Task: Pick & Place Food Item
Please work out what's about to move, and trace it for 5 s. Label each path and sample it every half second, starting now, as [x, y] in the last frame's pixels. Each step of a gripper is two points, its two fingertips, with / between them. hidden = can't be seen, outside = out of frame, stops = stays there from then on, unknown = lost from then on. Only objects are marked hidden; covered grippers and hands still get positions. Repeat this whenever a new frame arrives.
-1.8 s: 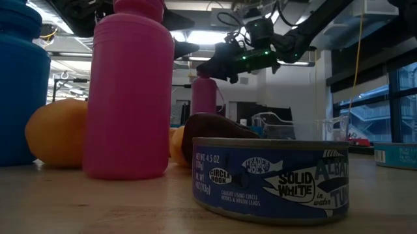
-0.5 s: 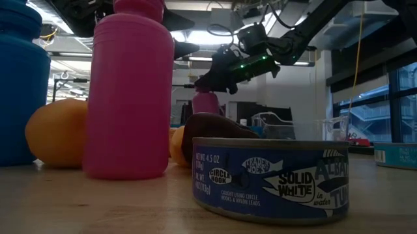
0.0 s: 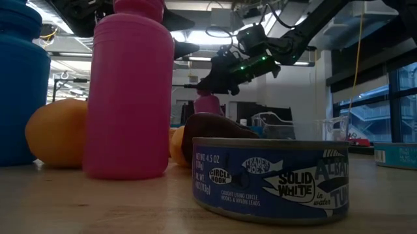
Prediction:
robot's left gripper: [198, 49]/[194, 29] [198, 49]/[194, 29] [198, 49]/[194, 28] [198, 49]/[194, 29] [187, 54]/[186, 35] [164, 45]/[162, 23] [163, 60]/[160, 36] [171, 67]/[169, 40] [171, 69]/[170, 56] [178, 93]/[176, 84] [181, 132]/[178, 131]
robot's right gripper: [196, 87]/[202, 90] [196, 87]/[202, 91] [196, 85]/[202, 92] [197, 74]/[203, 81] [224, 27]/[229, 35] [263, 23]/[265, 35] [277, 18]/[273, 38] [261, 43]/[258, 62] [250, 56]/[249, 74] [243, 39]/[243, 55] [243, 37]/[244, 51]

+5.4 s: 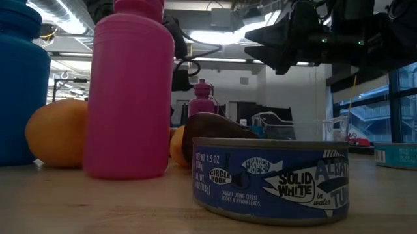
golden bread roll: [177, 138] [177, 137] [180, 114] [184, 92] [181, 72] [178, 51] [177, 31] [175, 31] [179, 33] [174, 51] [169, 69]
robot's left gripper: [173, 144]/[170, 147] [168, 145]/[165, 151] [174, 142]/[173, 145] [178, 97]/[178, 97] [173, 61]/[175, 58] [175, 57]/[177, 53] [176, 39]/[181, 31] [175, 39]/[181, 30] [180, 42]/[186, 32] [185, 40]/[192, 30] [182, 60]/[190, 56]
robot's right gripper: [244, 36]/[244, 50] [244, 36]/[244, 51] [244, 36]/[244, 51] [244, 36]/[244, 51] [244, 36]/[244, 51] [243, 42]/[243, 58] [243, 53]/[242, 64] [242, 76]/[246, 89] [243, 79]/[246, 91] [245, 81]/[246, 93] [245, 76]/[244, 89]

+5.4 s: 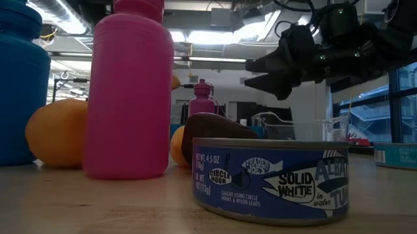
robot's left gripper: [158, 87]/[166, 87] [153, 84]/[159, 81] [129, 87]/[136, 86] [132, 96]/[139, 96] [126, 109]/[132, 111] [121, 119]/[127, 121] [119, 125]/[127, 128] [119, 125]/[129, 128] [120, 123]/[131, 126] [140, 99]/[150, 99] [157, 50]/[164, 43]

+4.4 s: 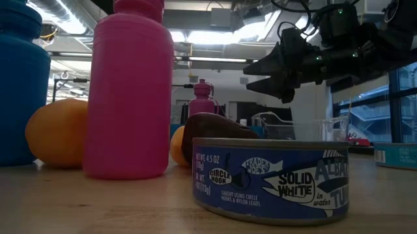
blue water bottle: [12, 83] [12, 83] [12, 83] [12, 83] [12, 83] [12, 83] [11, 83] [8, 81] [29, 88] [23, 86] [23, 86]
robot's left gripper: [139, 106]/[149, 106] [152, 59]/[160, 54] [161, 46]/[164, 34] [120, 9]/outside outside [27, 6]/outside [55, 36]/[9, 10] [28, 30]/outside [55, 8]/outside [85, 9]/outside [76, 1]/outside
robot's right gripper: [242, 72]/[245, 87] [242, 72]/[245, 87] [242, 70]/[245, 86] [242, 69]/[245, 85] [244, 36]/[244, 59] [238, 5]/[240, 34] outside/[214, 20] outside/[215, 25] stops

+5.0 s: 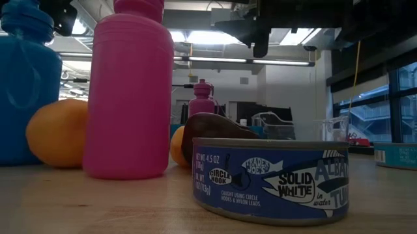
robot's left gripper: [76, 1]/outside [83, 13]/outside [78, 23]/outside [73, 35]/outside [71, 44]/outside [74, 32]/outside [79, 39]/[6, 1] [80, 30]/outside [80, 22]/outside [81, 23]/outside [77, 21]/outside

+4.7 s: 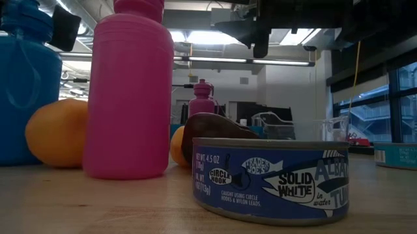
blue water bottle: [23, 86] [23, 86] [23, 86] [23, 86] [25, 76] [30, 58] [34, 40] [76, 19] [123, 40] [158, 40] [178, 42]
orange fruit: [63, 133] [63, 133] [63, 133] [63, 133] [62, 133] [60, 133] [59, 133] [53, 133] [74, 133] [60, 133] [62, 133]
robot's left gripper: [79, 22]/outside [75, 20]/outside [70, 17]/outside [63, 12]/outside [54, 6]/[46, 2] outside outside outside outside outside [201, 4]/[201, 2]
robot's right gripper: outside/[215, 26] outside/[215, 26] outside/[215, 26] outside/[215, 26] outside/[215, 26] outside/[215, 26] outside/[215, 26] outside/[215, 27] outside/[212, 25] outside/[212, 24] outside/[205, 24]

